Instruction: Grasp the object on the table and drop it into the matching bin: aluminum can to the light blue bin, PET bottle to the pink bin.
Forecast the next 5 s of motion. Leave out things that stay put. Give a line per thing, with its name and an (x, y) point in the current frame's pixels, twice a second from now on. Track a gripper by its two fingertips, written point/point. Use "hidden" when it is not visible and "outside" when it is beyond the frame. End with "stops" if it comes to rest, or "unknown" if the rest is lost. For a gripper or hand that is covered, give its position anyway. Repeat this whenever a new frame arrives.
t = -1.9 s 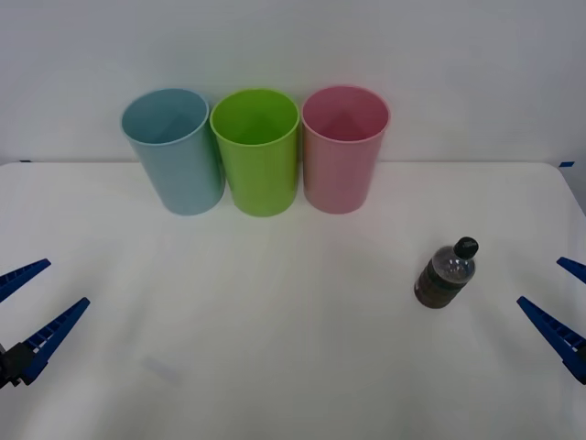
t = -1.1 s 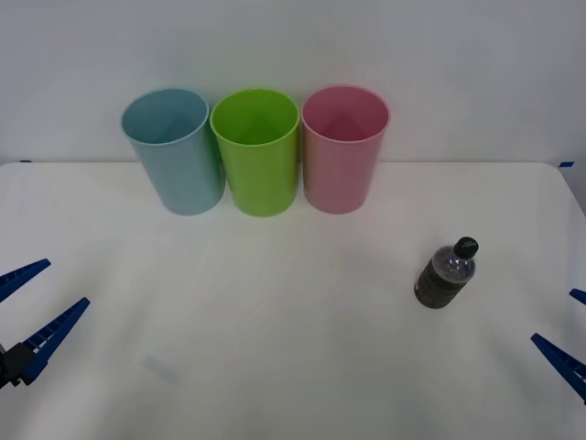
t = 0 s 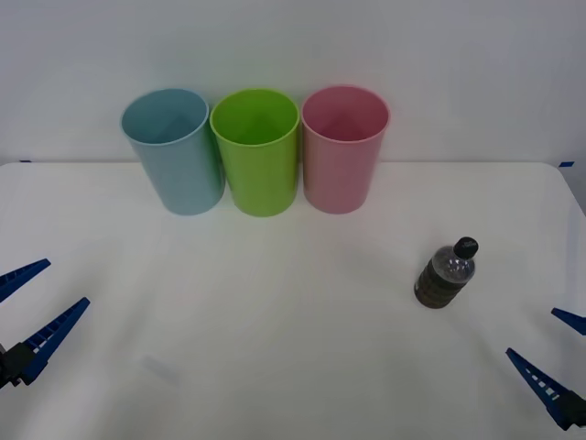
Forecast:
dark plastic bottle with black cap: (445, 274) (445, 274) (445, 274) (445, 274) (445, 274) (445, 274) (445, 274) (445, 274) (441, 276) (439, 272) (437, 256)
right gripper: (508, 350)/(553, 310) (480, 336)/(526, 300) (455, 318)/(502, 288) (439, 305)/(486, 276) (425, 293)/(473, 266) (411, 282)/(460, 255) (405, 277)/(454, 251) (403, 275)/(451, 249) (413, 271)/(445, 254) (416, 266)/(443, 252) (413, 250)/(441, 236)

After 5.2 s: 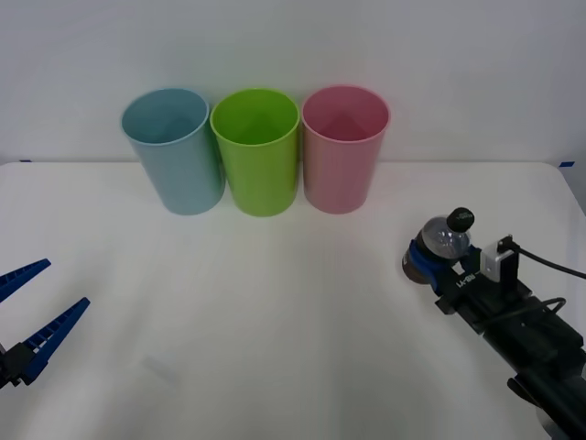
dark plastic bottle with black cap: (437, 247) (433, 227) (434, 201) (433, 162) (425, 119) (403, 87) (380, 65) (368, 58) (361, 55) (353, 74) (343, 119)
right gripper: (412, 241)/(440, 227) (405, 222)/(435, 207) (403, 198)/(432, 180) (400, 161)/(429, 142) (393, 118)/(421, 99) (373, 87)/(401, 69) (352, 66)/(379, 50) (342, 59)/(369, 43) (336, 55)/(362, 40) (326, 56)/(363, 38) (328, 68)/(372, 48)

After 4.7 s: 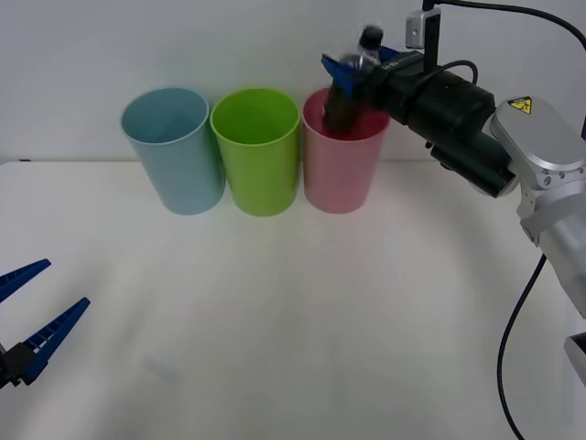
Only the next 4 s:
dark plastic bottle with black cap: (350, 85) (339, 136) (334, 165) stops
right gripper: (322, 57)/(365, 38) (330, 73)/(376, 53) (345, 93)/(391, 69) (371, 123)/(416, 95) (395, 168)/(441, 136) (418, 217)/(464, 180) (439, 254)/(486, 216) (460, 292)/(508, 252) (472, 314)/(521, 273)

